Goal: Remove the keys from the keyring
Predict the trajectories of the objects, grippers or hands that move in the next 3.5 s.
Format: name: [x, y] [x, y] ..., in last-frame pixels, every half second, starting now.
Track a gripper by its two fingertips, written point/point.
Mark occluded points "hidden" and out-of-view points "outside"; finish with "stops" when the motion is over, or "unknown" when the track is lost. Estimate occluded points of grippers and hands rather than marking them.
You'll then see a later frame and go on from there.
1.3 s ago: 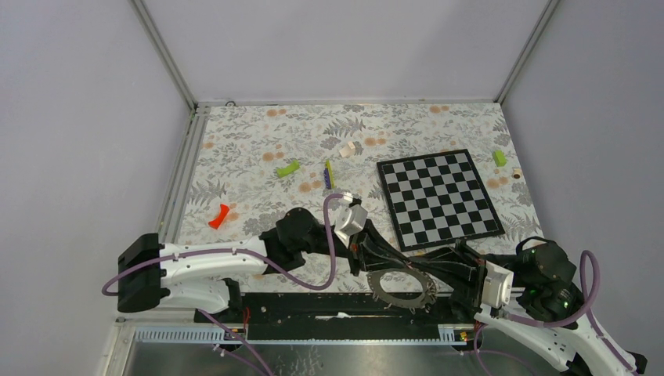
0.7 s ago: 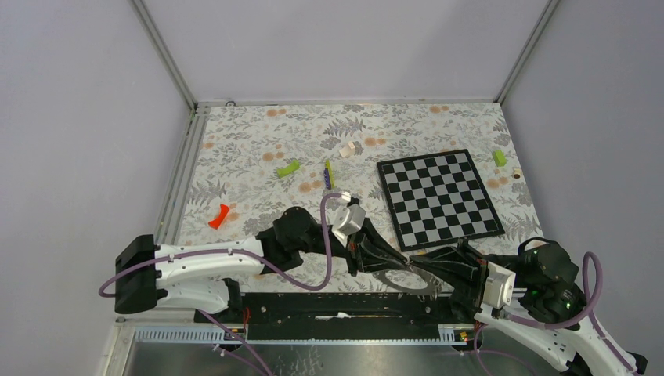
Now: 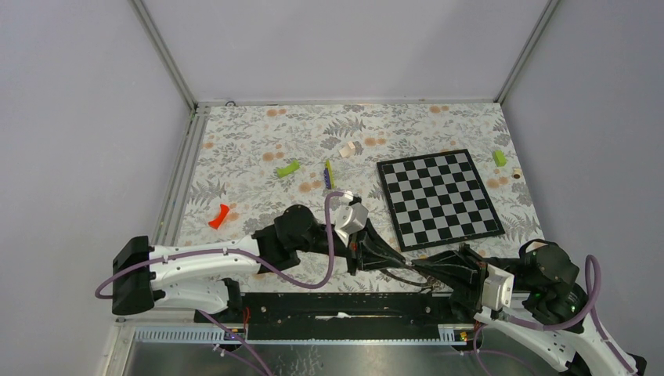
large metal keyring: [407, 274] [405, 273] [405, 274] [407, 274] [403, 269] [399, 263] [388, 244] [366, 242]
robot's left gripper: [405, 265]/[405, 265] [404, 262]/[404, 262] [404, 263]/[404, 263] [406, 264]/[406, 264] [410, 260]/[408, 272] [385, 235]/[387, 264] [335, 195]/[356, 222] [287, 213]/[316, 215]
robot's right gripper: [411, 262]/[411, 261] [411, 264]/[411, 263] [408, 259]/[408, 258] [408, 256]/[408, 255] [404, 254]/[405, 253] [405, 246]/[406, 245] [399, 210]/[399, 209] [372, 226]/[372, 226]

